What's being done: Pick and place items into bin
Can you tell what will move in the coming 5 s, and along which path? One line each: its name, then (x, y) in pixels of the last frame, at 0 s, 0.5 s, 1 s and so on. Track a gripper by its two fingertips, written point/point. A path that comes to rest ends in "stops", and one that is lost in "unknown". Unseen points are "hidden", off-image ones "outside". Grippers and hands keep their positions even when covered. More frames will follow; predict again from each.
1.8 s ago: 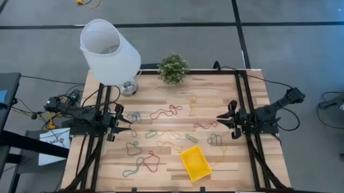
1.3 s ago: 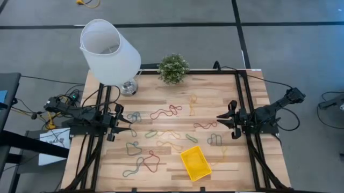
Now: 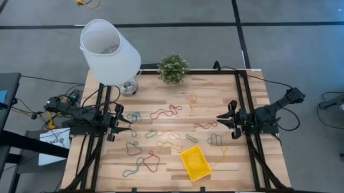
robot's left gripper: (132, 124)/(131, 129) (133, 123)/(132, 127) (120, 103)/(120, 108) (130, 96)/(132, 101) (139, 91)/(141, 95) (141, 99)/(142, 103) (137, 115)/(138, 118) (133, 117)/(135, 120) (128, 124)/(130, 127) (129, 122)/(131, 125) (130, 123)/(130, 123)

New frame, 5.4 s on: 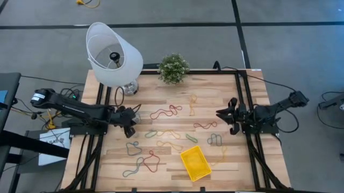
long blue rubber band: (135, 127) (155, 136) (176, 145) (192, 153) (196, 158) stops
robot's left gripper: (136, 124)/(136, 124) (142, 118)/(142, 118) (170, 138)/(170, 138) (195, 156)/(195, 156) (198, 155)/(197, 157) (191, 144)/(188, 148) (153, 106)/(153, 111) (133, 101)/(134, 105) stops
robot's right gripper: (216, 114)/(216, 112) (216, 109)/(216, 107) (216, 105)/(216, 103) (215, 104)/(215, 102) (214, 105)/(215, 103) (214, 115)/(215, 111) (213, 136)/(215, 133) (217, 137)/(218, 133) (215, 134)/(217, 130) (215, 134)/(216, 131) (205, 137)/(205, 137)

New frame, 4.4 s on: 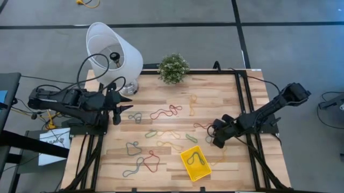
grey-blue rubber band: (213, 140) hidden (199, 152) (195, 158) (194, 162) stops
blue rubber band: (133, 148) (133, 148) (133, 148) (133, 148) (133, 148) (133, 148) (133, 148) (133, 148) (137, 151) (143, 154) (166, 154)
robot's left gripper: (133, 101)/(134, 105) (133, 101)/(134, 105) (133, 101)/(134, 105) (131, 102)/(132, 106) (130, 120)/(130, 124) (137, 142)/(136, 146) (139, 151)/(138, 154) (140, 151)/(139, 155) (139, 151)/(139, 155) (141, 153)/(141, 154) (166, 143)/(166, 143)
robot's right gripper: (214, 134)/(216, 130) (208, 137)/(208, 137) (198, 148)/(198, 148) (196, 159)/(196, 157) (188, 158)/(187, 154) (182, 148)/(182, 144) (181, 144)/(181, 140) (181, 144)/(181, 140) (181, 144)/(181, 140) (180, 143)/(181, 139) (186, 143)/(186, 139)

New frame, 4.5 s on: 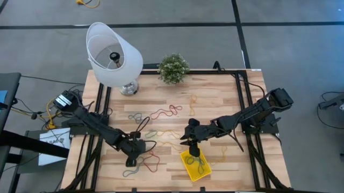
blue rubber band: (143, 154) (166, 154) (188, 154) (195, 159) stops
robot's left gripper: (141, 153)/(141, 154) (166, 143)/(166, 143) (188, 152)/(188, 152) (195, 161)/(195, 161) (198, 165)/(196, 169) (154, 155)/(155, 160) (139, 170)/(141, 175) (130, 165)/(133, 169) (126, 156)/(128, 161) (133, 169)/(135, 174) (136, 169)/(138, 173)
robot's right gripper: (180, 143)/(181, 139) (186, 143)/(186, 139) (198, 126)/(199, 122) (196, 129)/(197, 126) (196, 139)/(197, 135) (202, 148)/(202, 144) (199, 147)/(200, 143) (198, 152)/(198, 148) stops

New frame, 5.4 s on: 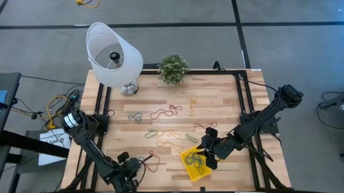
blue rubber band: (134, 167) hidden hidden (183, 157) (194, 156) (195, 157) stops
robot's left gripper: (136, 166)/(137, 168) (137, 165)/(137, 165) (160, 166)/(160, 166) (181, 157)/(181, 157) (194, 156)/(194, 156) (193, 156)/(194, 159) (165, 129)/(168, 133) (132, 122)/(135, 125) (133, 117)/(135, 120) (137, 119)/(139, 120) (139, 119)/(140, 120)
robot's right gripper: (197, 153)/(197, 149) (197, 153)/(197, 149) (196, 152)/(197, 148) (210, 159)/(211, 155) (216, 163)/(216, 159) (214, 161)/(215, 157) stops

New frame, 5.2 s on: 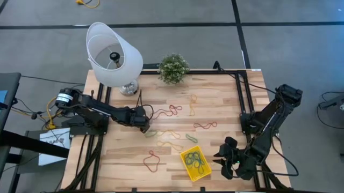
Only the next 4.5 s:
grey-blue rubber band: hidden hidden (183, 159) (194, 166) (195, 163) stops
yellow rubber band: (220, 157) (220, 157) (220, 157) (220, 157) (220, 157) (220, 157) (220, 157) (220, 157) (219, 158) (214, 165)
robot's left gripper: (139, 119)/(141, 121) (142, 120)/(143, 120) (180, 151)/(180, 151) (203, 168)/(203, 168) (196, 158)/(196, 159) (194, 157)/(196, 161) stops
robot's right gripper: (214, 160)/(214, 156) (214, 160)/(214, 156) (213, 159)/(214, 156) (213, 160)/(215, 157) (222, 169)/(222, 165) (222, 168)/(221, 164) (220, 161)/(220, 157) (220, 160)/(219, 156) (218, 160)/(218, 160) (212, 166)/(212, 165)

